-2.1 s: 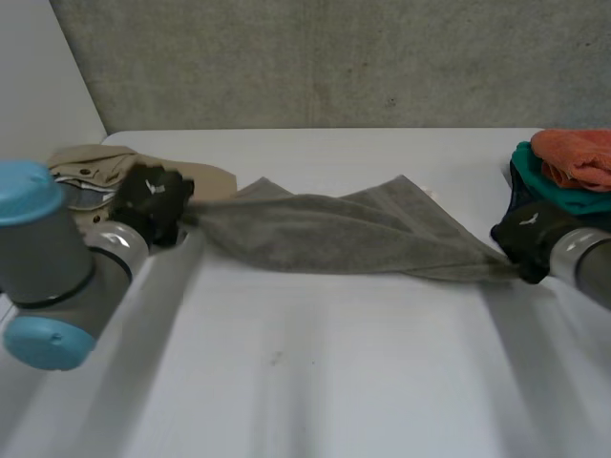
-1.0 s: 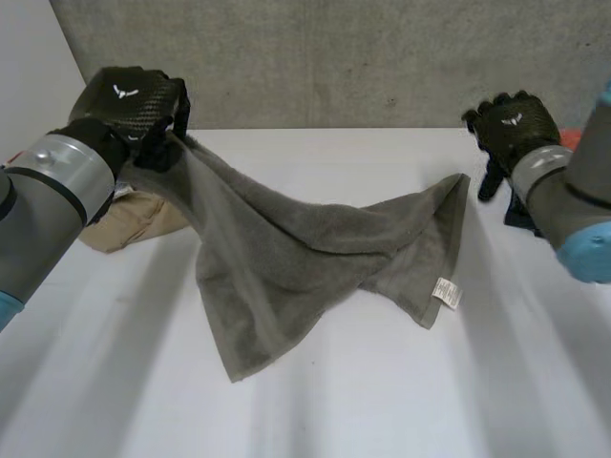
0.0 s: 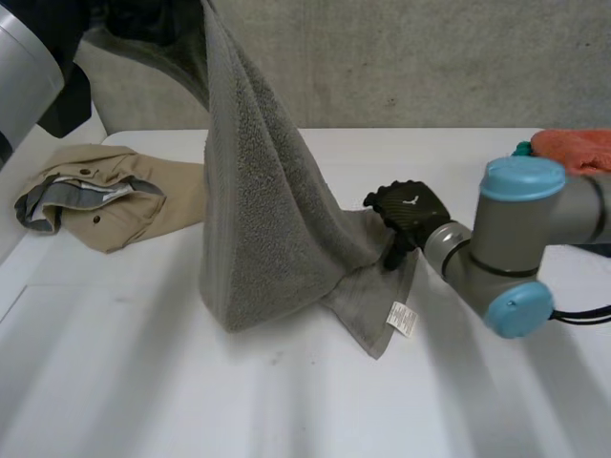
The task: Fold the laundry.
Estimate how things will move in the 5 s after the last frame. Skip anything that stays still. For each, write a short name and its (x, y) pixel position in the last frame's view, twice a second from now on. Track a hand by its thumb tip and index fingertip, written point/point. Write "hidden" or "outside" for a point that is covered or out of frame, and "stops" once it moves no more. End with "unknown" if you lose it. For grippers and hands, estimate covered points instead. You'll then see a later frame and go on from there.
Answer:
gray towel: (272, 199) (286, 219) (304, 253) (322, 287) (325, 295) (326, 294) (336, 290) (340, 287) (342, 285) (357, 273) (392, 247)
left robot hand: (182, 13)/(196, 0) (112, 63)/(137, 50) (157, 146)/(182, 101) (203, 229)/(226, 153) (240, 380)/(275, 304) (244, 383)/(269, 333) (225, 306)/(244, 267) (231, 296)/(249, 261) (243, 304)/(263, 274) (251, 303)/(270, 268) (250, 287)/(268, 235)
right robot hand: (390, 266)/(368, 203) (458, 167)/(450, 143) (457, 203)/(445, 178) (455, 238)/(441, 213) (461, 267)/(444, 239) (462, 281)/(445, 252) (476, 268)/(459, 240) (477, 272)/(459, 244) (474, 281)/(454, 252) (470, 270)/(451, 241) (467, 228)/(448, 200)

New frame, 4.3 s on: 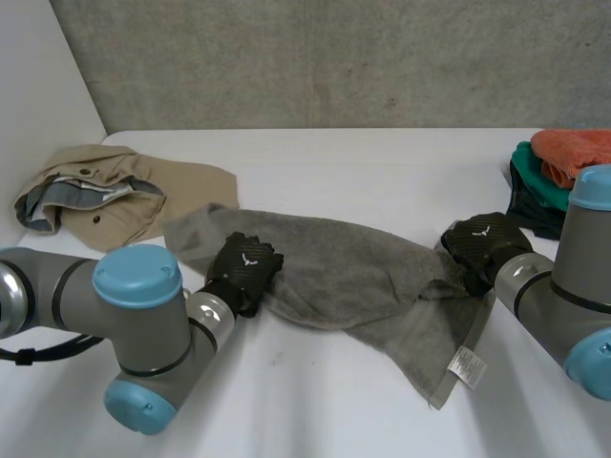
gray towel: (343, 283) (378, 257) (413, 231) (448, 205) (414, 234) (378, 270) (342, 183) (323, 45) (333, 130) (342, 215) (340, 223)
left robot hand: (251, 309)/(271, 281) (250, 294)/(269, 248) (250, 278)/(267, 215) (249, 262)/(264, 181) (267, 255)/(272, 210) (247, 251)/(250, 228) (174, 151)/(186, 137) (141, 36)/(154, 33) (159, 125)/(169, 114) (178, 215)/(183, 196) (179, 233)/(183, 211)
right robot hand: (472, 286)/(452, 258) (468, 245)/(449, 216) (465, 203)/(447, 175) (462, 161)/(444, 134) (470, 130)/(451, 97) (471, 168)/(453, 138) (480, 154)/(466, 140) (499, 48)/(487, 39) (496, 160)/(479, 136) (492, 272)/(471, 233) (491, 270)/(474, 240)

